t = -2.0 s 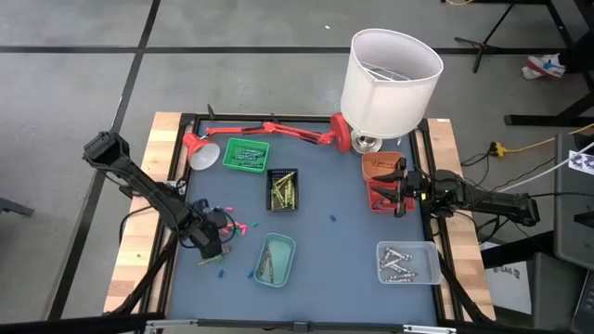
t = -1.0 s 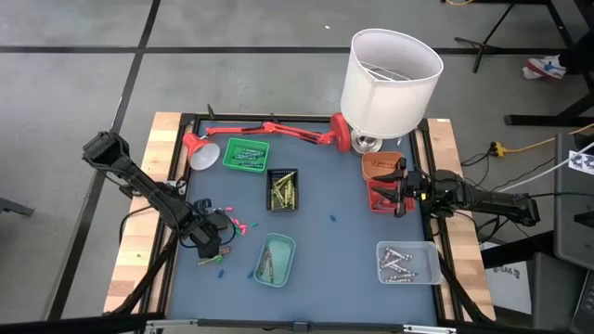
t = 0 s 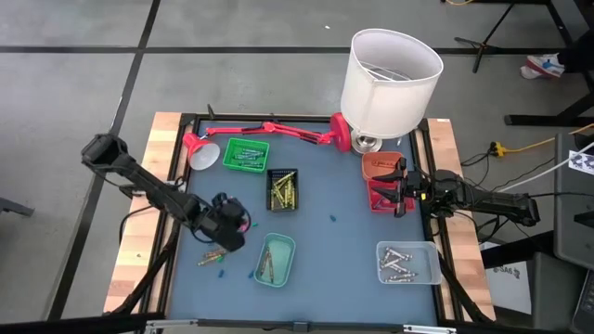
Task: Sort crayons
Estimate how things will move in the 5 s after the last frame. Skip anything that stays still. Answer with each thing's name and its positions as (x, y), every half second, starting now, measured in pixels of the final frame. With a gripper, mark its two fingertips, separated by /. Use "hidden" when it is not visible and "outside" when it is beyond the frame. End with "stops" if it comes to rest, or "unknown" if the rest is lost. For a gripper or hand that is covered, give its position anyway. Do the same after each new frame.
copper crayon: hidden hidden hidden (275, 187) (272, 221) (269, 248) (270, 260) stops
robot's left gripper: (246, 223)/(246, 224) (254, 192)/(254, 192) (266, 161)/(267, 161) (277, 179)/(277, 179) (272, 226)/(272, 227) (266, 250)/(267, 251) (269, 249)/(270, 253) (274, 242)/(274, 248) (256, 236)/(256, 241) (223, 220)/(224, 224) (212, 218)/(212, 223)

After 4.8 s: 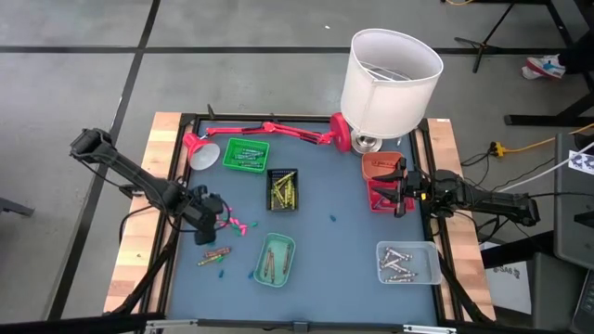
reddish copper crayon: (220, 222) (220, 222) (220, 222) (218, 222) (230, 227) (244, 233) (259, 239) (265, 245) (269, 250) (276, 255) (283, 260)
robot's left gripper: (217, 217)/(217, 221) (211, 221)/(212, 225) (212, 221)/(213, 225) (212, 222)/(213, 223) (217, 225)/(218, 226) (240, 233)/(240, 233) (257, 239)/(257, 240) (265, 257)/(265, 258) (264, 259)/(264, 259) (265, 254)/(265, 258) (271, 242)/(271, 246)

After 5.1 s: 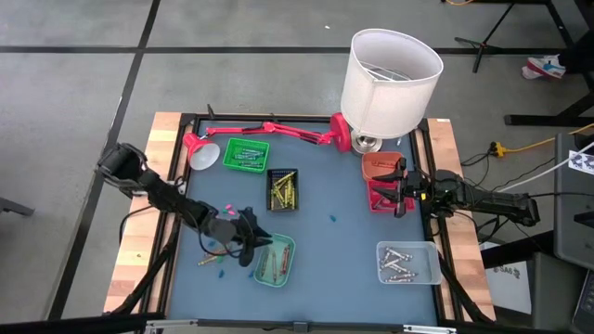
gold crayon: (211, 260) (211, 260) (211, 260) (211, 260) (211, 260) (211, 260) (212, 261) (218, 256) (245, 225) (262, 206) (272, 193)
robot's left gripper: (272, 239)/(273, 243) (259, 235)/(259, 238) (211, 261)/(212, 263) (207, 261)/(208, 263) (203, 263)/(204, 266) (205, 264)/(206, 267) (206, 264)/(206, 264) (208, 269)/(208, 270) (241, 256)/(241, 257) (264, 195)/(264, 195) (279, 192)/(279, 193)

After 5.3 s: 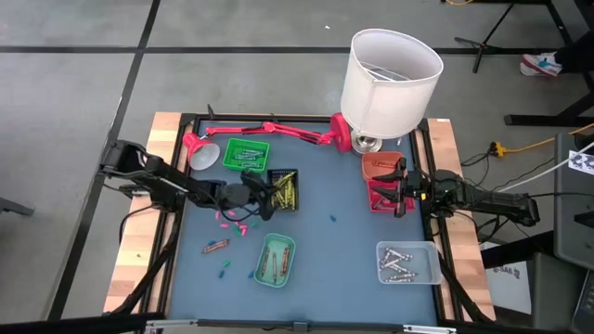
robot's left gripper: (279, 188)/(279, 189) (279, 183)/(280, 185) (272, 182)/(275, 188) (234, 217)/(236, 222) (216, 243)/(218, 248) (207, 253)/(209, 259) (200, 255)/(203, 260) (192, 255)/(196, 261) (200, 251)/(203, 256) stops

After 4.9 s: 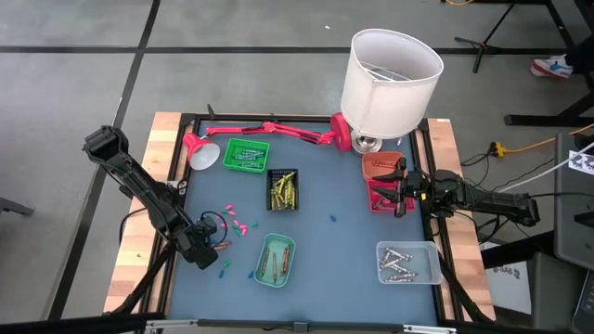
copper crayon: (218, 247) (213, 244) (213, 243) (230, 242) (250, 237) (265, 238) (269, 251) (270, 258) stops
robot's left gripper: (203, 250)/(207, 255) (204, 251)/(205, 252) (204, 254)/(204, 255) (224, 260)/(224, 260) (249, 241)/(249, 241) (268, 247)/(268, 247) (270, 255)/(270, 255) (273, 245)/(274, 251) (279, 239)/(279, 245) (266, 224)/(266, 231) (241, 211)/(241, 218)

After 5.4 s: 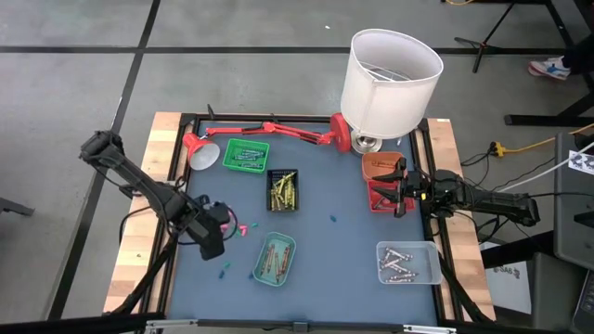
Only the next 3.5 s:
robot's left gripper: (220, 228)/(221, 234) (220, 234)/(222, 239) (219, 236)/(221, 241) (220, 237)/(221, 240) (226, 243)/(226, 243) (249, 254)/(249, 254) (275, 249)/(275, 249) (281, 236)/(283, 240)

